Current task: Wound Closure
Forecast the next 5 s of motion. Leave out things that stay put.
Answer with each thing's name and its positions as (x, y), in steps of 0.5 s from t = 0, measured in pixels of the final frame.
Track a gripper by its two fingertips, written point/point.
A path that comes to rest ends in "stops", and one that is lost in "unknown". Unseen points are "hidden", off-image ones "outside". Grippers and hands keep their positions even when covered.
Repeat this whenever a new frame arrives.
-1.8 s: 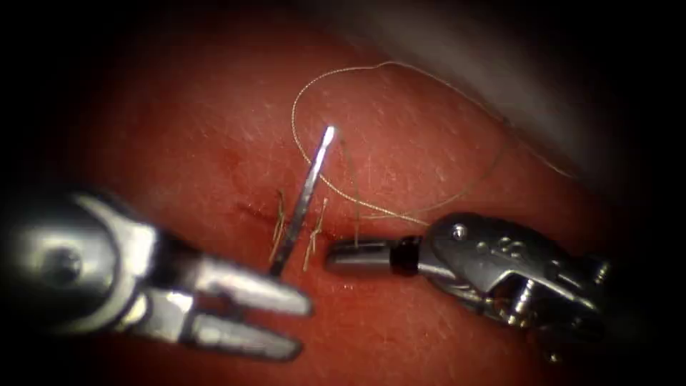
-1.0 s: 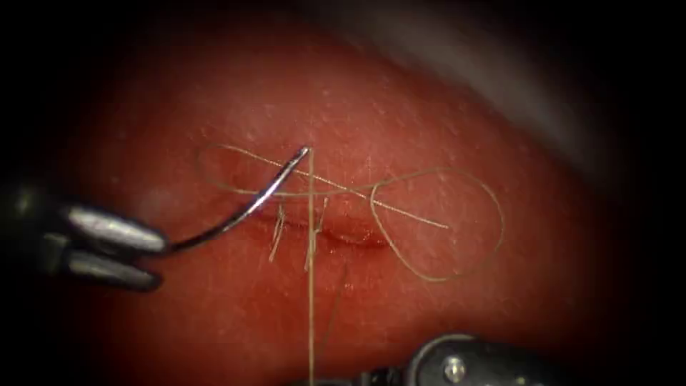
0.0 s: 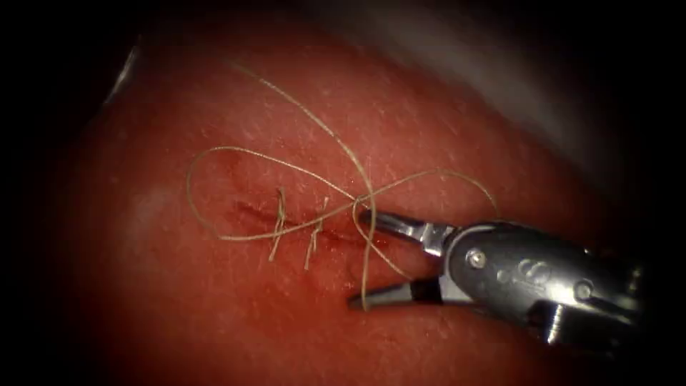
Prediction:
curved metal suture needle: (111, 94) (123, 107) (134, 119) (118, 99) (99, 77) hidden (103, 69) stops
pale suture thread: (332, 193) (309, 198) (286, 203) (310, 218) (328, 214) (338, 211) (367, 198) (352, 202) (346, 221) (341, 236) (341, 236)
right gripper: (360, 216)/(348, 302) outside outside outside (413, 262)/(416, 362) (344, 258)/(345, 327) (330, 322)/(330, 333) outside outside outside (389, 233)/(394, 316)

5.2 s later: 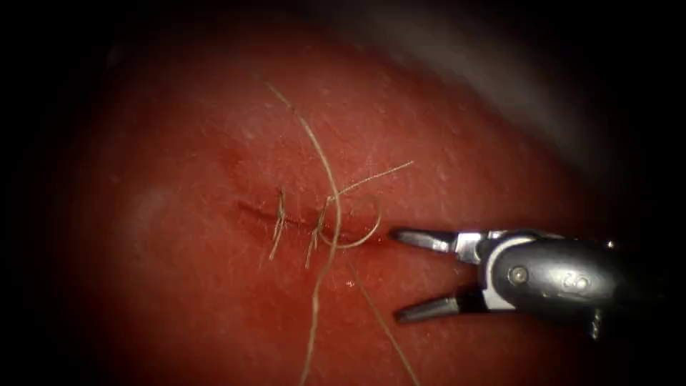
curved metal suture needle: (104, 71) (104, 71) (104, 71) (104, 71) (105, 71) (111, 75) (111, 75) (111, 75) (121, 73) (133, 69) (156, 61)
pale suture thread: (341, 236) (340, 235) (340, 234) (342, 235) (346, 236) (348, 238) (349, 238) (353, 227) (351, 221) (352, 217) (361, 217)
right gripper: (389, 233)/(394, 316) outside outside outside (467, 282)/(476, 381) (433, 139)/(413, 218) (390, 159)/(379, 193) (413, 117)/(409, 128) (442, 70)/(428, 128) (475, 43)/(452, 139) (520, 93)/(496, 197)

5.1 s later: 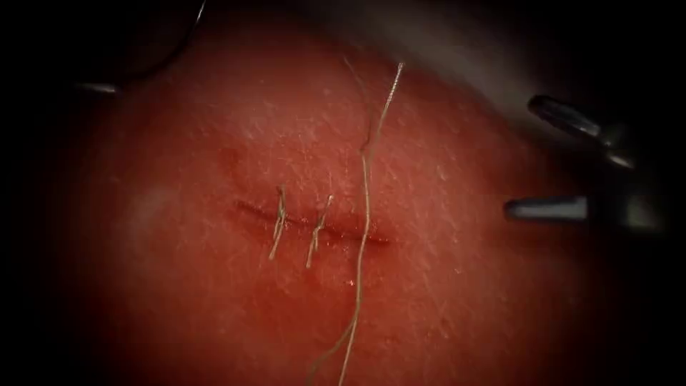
curved metal suture needle: (161, 59) (168, 59) (175, 59) stops
pale suture thread: (362, 217) (358, 216) (354, 215) (354, 214) (354, 214) (354, 214) (353, 214) (373, 224) (396, 229) (413, 226) (430, 223)
left gripper: outside outside (177, 303)/(134, 385) (249, 315)/(207, 385) (310, 316)/(273, 385) (353, 331)/(316, 385) (350, 367)/(326, 385) (361, 337)/(353, 348) (397, 287)/(393, 302) (412, 266)/(404, 298) (417, 253)/(401, 314)
right gripper: (528, 103)/(505, 209) (522, 130)/(498, 235) (516, 158)/(491, 261) (510, 163)/(486, 267) (500, 165)/(475, 268) (492, 169)/(468, 269) (489, 173)/(464, 274) (473, 207)/(454, 318) (431, 226)/(417, 339) (420, 227)/(408, 316) (438, 229)/(429, 284)

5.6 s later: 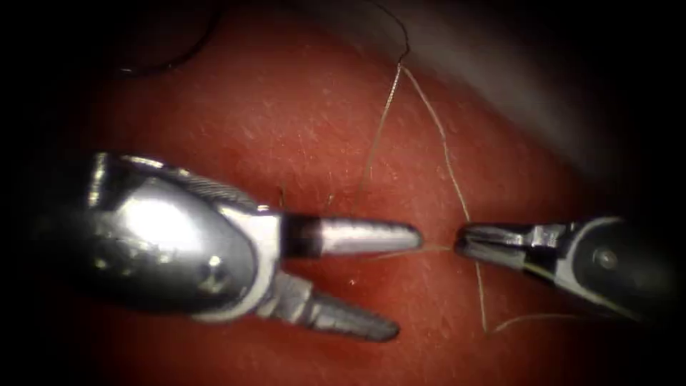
curved metal suture needle: (180, 58) (181, 58) (181, 58) (181, 58) (181, 58) (181, 60) (186, 64) (187, 67) (184, 70) (188, 75) (182, 78)
pale suture thread: (450, 220) (434, 206) (423, 214) (412, 228) (402, 241) (388, 245) (373, 242) (350, 236) (314, 225) (318, 220) (311, 220)
left gripper: (422, 237)/(398, 332) (500, 220)/(477, 332) (455, 242)/(438, 330) (378, 274)/(368, 328) (302, 307)/(299, 325) (255, 298)/(252, 319) (240, 245)/(236, 268) (254, 222)/(250, 246) (290, 211)/(284, 235) (367, 213)/(362, 234) (350, 217)/(347, 232)
right gripper: (459, 232)/(454, 247) (425, 206)/(421, 220) (423, 203)/(419, 216) (429, 205)/(425, 219) (435, 208)/(432, 221) (468, 210)/(454, 306) (459, 287)/(442, 373) (371, 333)/(359, 385) (201, 368)/(198, 385) outside outside

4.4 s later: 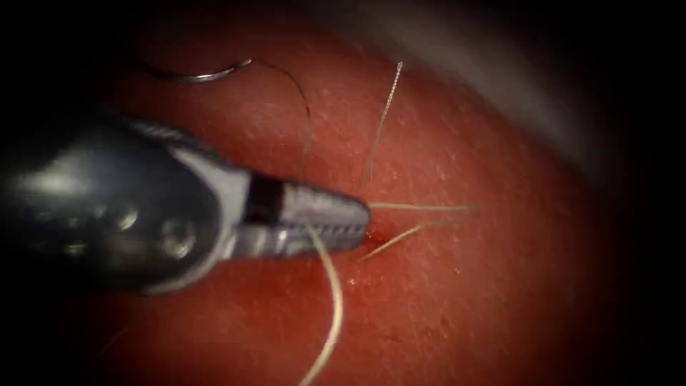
curved metal suture needle: (189, 74) (183, 78) (188, 86) (191, 88) (212, 98) (218, 101) (218, 102) (219, 103) (219, 103) (213, 85) hidden
pale suture thread: (319, 220) (312, 220) (324, 226) (345, 232) (366, 231) (353, 231) (333, 231) (323, 233) (340, 243) (339, 243) (324, 240)
left gripper: (370, 212)/(364, 235) (354, 216)/(350, 232) (307, 211)/(304, 226) (286, 220)/(283, 235) (277, 196)/(274, 213) (258, 196)/(254, 214) (235, 203)/(232, 223) (242, 222)/(238, 244) (300, 264)/(295, 287) (319, 285)/(315, 307) (324, 304)/(320, 326)
right gripper: outside outside outside outside outside outside outside (428, 49)/(454, 150) (277, 134)/(280, 148) (233, 144)/(236, 157) outside

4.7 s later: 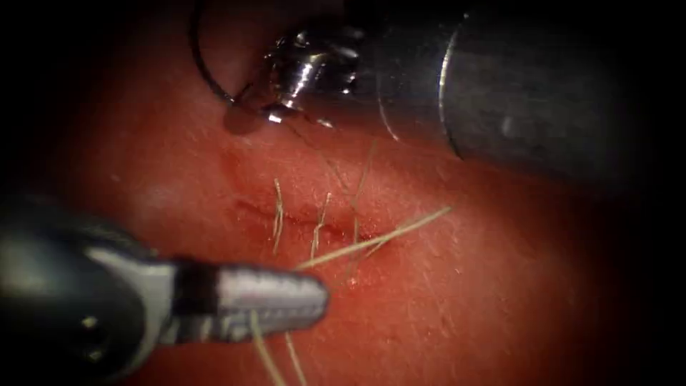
pale suture thread: (338, 241) (315, 239) (317, 247) (319, 246) (309, 244) (311, 242) (300, 234) (304, 233) (301, 242) (307, 245) (309, 245)
left gripper: (327, 292)/(324, 314) (322, 312)/(318, 334) (332, 352)/(328, 372) (322, 338)/(319, 355) (304, 320)/(300, 338) (304, 309)/(301, 327) (288, 213)/(285, 232) (315, 185)/(311, 200) (332, 217)/(329, 230) (359, 253)/(356, 267) (378, 254)/(374, 269)
right gripper: (226, 117)/(230, 129) outside outside outside outside (297, 147)/(299, 164) (334, 223)/(339, 236) (328, 235)/(341, 261) (304, 190)/(341, 265) (295, 148)/(308, 222) (290, 156)/(283, 220)

